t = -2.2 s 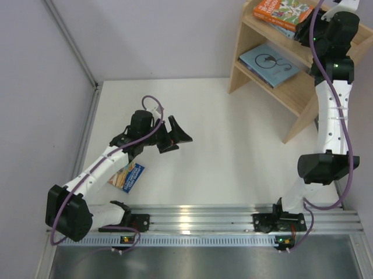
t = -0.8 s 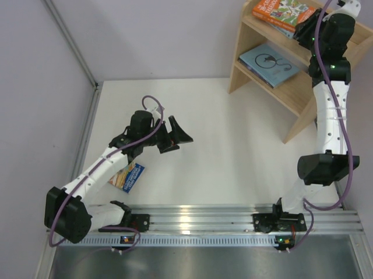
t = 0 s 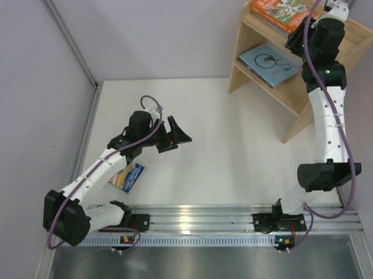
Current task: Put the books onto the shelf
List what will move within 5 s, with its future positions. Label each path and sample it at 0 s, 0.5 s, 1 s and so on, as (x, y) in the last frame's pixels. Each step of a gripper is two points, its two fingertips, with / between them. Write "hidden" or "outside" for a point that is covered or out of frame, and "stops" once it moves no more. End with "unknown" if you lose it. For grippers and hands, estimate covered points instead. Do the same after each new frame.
robot's left gripper: (178, 146)/(191, 139) (176, 142)/(189, 137) (176, 143)/(190, 138) (176, 143)/(190, 138) (176, 144)/(190, 138) (176, 144)/(190, 138) (176, 144)/(190, 138) (162, 130)/(179, 124) (113, 146)/(127, 130) (103, 167)/(113, 150) (104, 169)/(113, 152)
robot's right gripper: (290, 35)/(298, 39) (276, 21)/(276, 21) (259, 26)/(259, 26) (262, 19)/(262, 19) (264, 19)/(264, 19) (267, 16)/(267, 16) (269, 16)/(269, 16) (246, 33)/(252, 33) (167, 109)/(183, 110) (144, 159)/(156, 159) (138, 171)/(145, 167)

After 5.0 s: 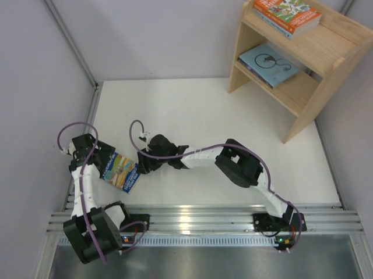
dark blue illustrated paperback book: (121, 172) (137, 165) (153, 158) (169, 151) (171, 151) (176, 152) (177, 153) (176, 151) (175, 148) (175, 144) (195, 96)
robot's left gripper: (104, 169)/(113, 152) (110, 167)/(119, 151) (137, 163)/(148, 150) (146, 157)/(155, 145) (152, 148)/(156, 142) (158, 145)/(160, 142) (160, 143)/(163, 140) (160, 145)/(162, 141) (158, 143)/(160, 139) (158, 144)/(160, 140) (159, 141)/(161, 134)
robot's right gripper: (137, 172)/(144, 168) (158, 165)/(159, 165) (193, 155)/(194, 155) (193, 155)/(193, 155) (193, 155)/(193, 155) (198, 149)/(213, 148) (167, 163)/(182, 149) (172, 167)/(176, 157) (176, 155)/(177, 153) (176, 158)/(179, 152) (180, 148)/(182, 144)

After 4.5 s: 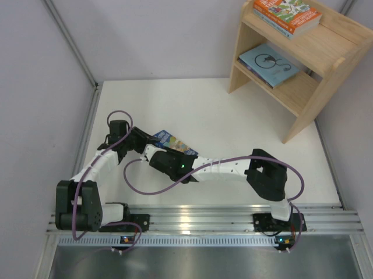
dark blue illustrated paperback book: (174, 147) (193, 100) (213, 53) (243, 11) (290, 4) (285, 4) (283, 4) (282, 5) (287, 6) (290, 6) (292, 5)
robot's left gripper: (158, 144)/(160, 140) (158, 142)/(160, 136) (137, 103)/(141, 89) (154, 124)/(162, 113) (170, 133)/(180, 124) (172, 134)/(183, 126) stops
robot's right gripper: (176, 158)/(179, 152) (180, 150)/(181, 146) (196, 90)/(199, 86) (247, 18)/(252, 14) (288, 4)/outside (281, 13)/(289, 6) (273, 18)/(292, 8) (267, 14)/(285, 5) (275, 12)/(289, 7) (280, 10)/(290, 7) (277, 9)/(291, 5)

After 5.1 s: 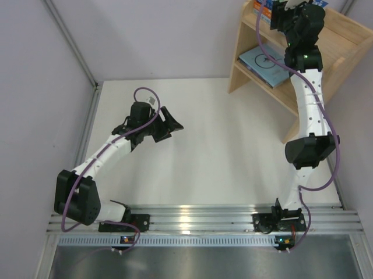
robot's left gripper: (171, 135)/(182, 127) (171, 134)/(182, 126) (169, 131)/(180, 124) (169, 132)/(180, 124) (169, 132)/(180, 124) (169, 132)/(180, 125) (169, 132)/(180, 125) (169, 132)/(180, 125) (169, 131)/(179, 124) (168, 131)/(179, 124) (165, 127)/(178, 120)
robot's right gripper: (274, 10)/(293, 5) (264, 11)/(291, 3) (301, 2)/(316, 2) (318, 11)/(326, 13) (313, 14)/(318, 16) (307, 17)/(309, 18) (304, 17)/(306, 18) (304, 17)/(305, 18) (303, 17)/(305, 18) (303, 18)/(305, 20) (276, 32)/(298, 41)

